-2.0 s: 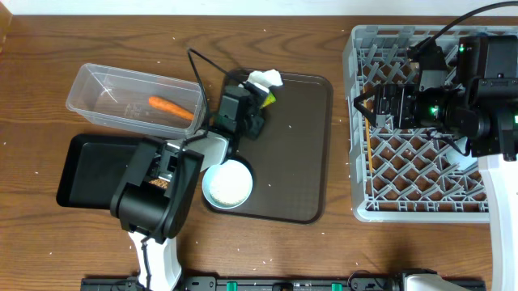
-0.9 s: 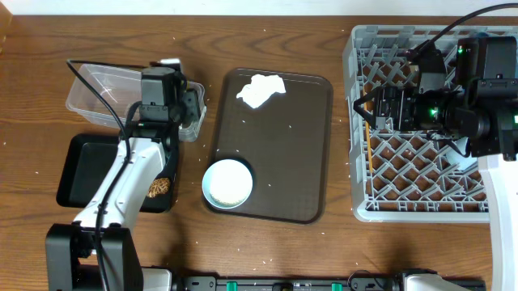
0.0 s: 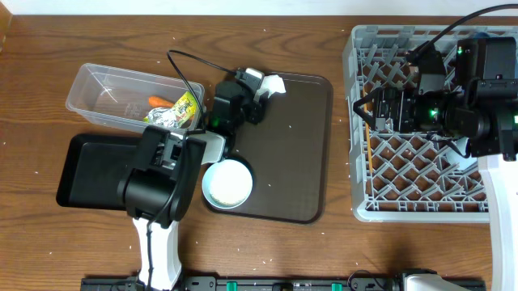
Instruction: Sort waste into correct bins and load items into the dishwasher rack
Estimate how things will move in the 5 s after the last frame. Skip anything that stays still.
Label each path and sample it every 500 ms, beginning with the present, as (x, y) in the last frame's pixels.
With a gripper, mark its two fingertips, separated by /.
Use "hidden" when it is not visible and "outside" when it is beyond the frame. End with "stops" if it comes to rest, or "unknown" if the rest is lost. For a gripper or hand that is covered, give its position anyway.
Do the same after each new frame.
crumpled white napkin: (261, 90) (262, 87) (218, 84) (180, 93) (154, 107) stops
small light blue bowl: (227, 184) (227, 184) (227, 184) (227, 184) (227, 184) (227, 184) (228, 184) (230, 183) (236, 177) (236, 177) (230, 177)
left gripper: (237, 91)/(261, 101) (247, 94)/(253, 96) (201, 94)/(206, 96) (168, 112)/(188, 115) (162, 143)/(197, 149) (219, 169)/(238, 183) (244, 168)/(259, 182) (237, 167)/(251, 178) (215, 162)/(232, 172) (241, 170)/(255, 180) (245, 173)/(251, 178)

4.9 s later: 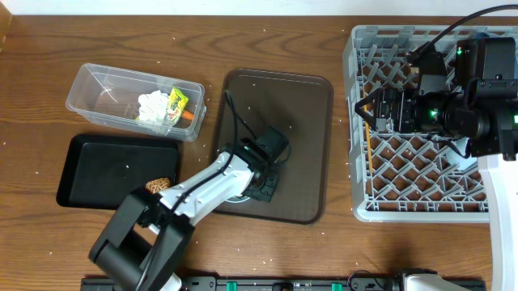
small light blue bowl: (236, 178) (206, 171) (175, 165) (146, 159) (122, 161) (113, 161) (112, 167) (112, 171) (108, 166) (104, 162) (108, 165)
white rice: (236, 178) hidden hidden hidden (125, 185) (121, 192) (120, 193) stops
left gripper: (253, 175)/(259, 179) (213, 167)/(218, 172) (172, 160)/(177, 164) (138, 154)/(143, 158) (119, 156)/(124, 159) (110, 157)/(115, 160) (111, 159)/(116, 163) (109, 161)/(114, 165) (105, 157)/(110, 160) (103, 154)/(108, 157) (109, 157)/(114, 160)

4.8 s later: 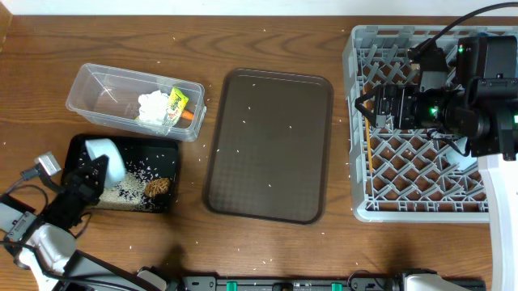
small light blue bowl: (104, 163) (113, 167) (121, 171) (121, 172) (118, 173) hidden (114, 173) (111, 171) (106, 166) (104, 160) (103, 165)
left gripper: (104, 155)/(108, 158) (116, 159)/(121, 162) (129, 163)/(134, 167) (133, 164)/(138, 168) (135, 165)/(140, 169) (135, 166)/(140, 170) (134, 166)/(139, 170) (132, 164)/(136, 168) (124, 158)/(129, 162) (112, 152)/(117, 156) (108, 154)/(113, 157)

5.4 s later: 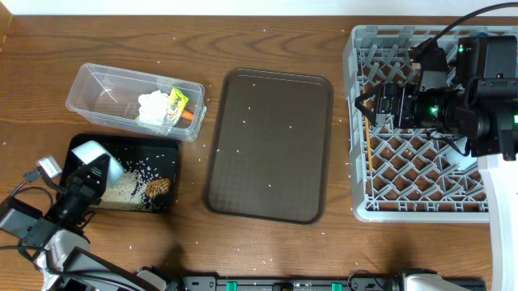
small light blue bowl: (98, 164) (108, 167) (102, 160) (102, 150) (114, 126) (223, 85) (334, 83) (369, 94) (366, 105) stops
left gripper: (104, 154)/(109, 158) (113, 156)/(118, 159) (109, 150)/(114, 153) (110, 141)/(115, 145) (123, 121)/(128, 124) (231, 81)/(234, 85) (344, 77)/(345, 82) (378, 83)/(379, 87) (371, 87)/(372, 91) (315, 71)/(318, 77) (229, 77)/(237, 83)
right gripper: (355, 103)/(355, 99) (355, 103)/(355, 100) (355, 103)/(355, 100) (355, 102)/(355, 99) (356, 101)/(356, 98) (397, 96)/(397, 92) (425, 100)/(425, 95) (425, 105)/(424, 100) (424, 106)/(423, 102) (409, 106)/(409, 102) (380, 108)/(380, 104)

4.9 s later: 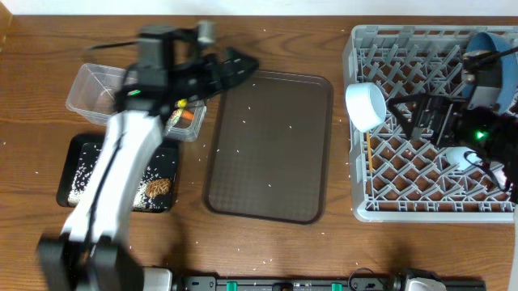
left gripper: (253, 59)/(257, 65) (157, 132)/(175, 136) (150, 143)/(167, 146) (146, 150)/(162, 152) (146, 150)/(162, 152) (146, 150)/(162, 152) (146, 150)/(162, 152) (146, 150)/(162, 152) (133, 145)/(162, 147) (86, 132)/(163, 131) (113, 145)/(178, 145)
right gripper: (388, 104)/(388, 101) (355, 122)/(355, 118) (356, 138)/(356, 134) (367, 157)/(369, 153) (375, 175)/(437, 134) (352, 186)/(401, 154) (349, 179)/(397, 156) stops

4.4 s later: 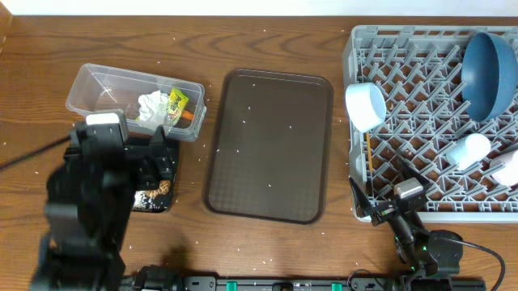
left gripper: (81, 129)/(160, 128) (108, 143)/(175, 142) (135, 156)/(190, 157) (156, 167)/(202, 168) stops

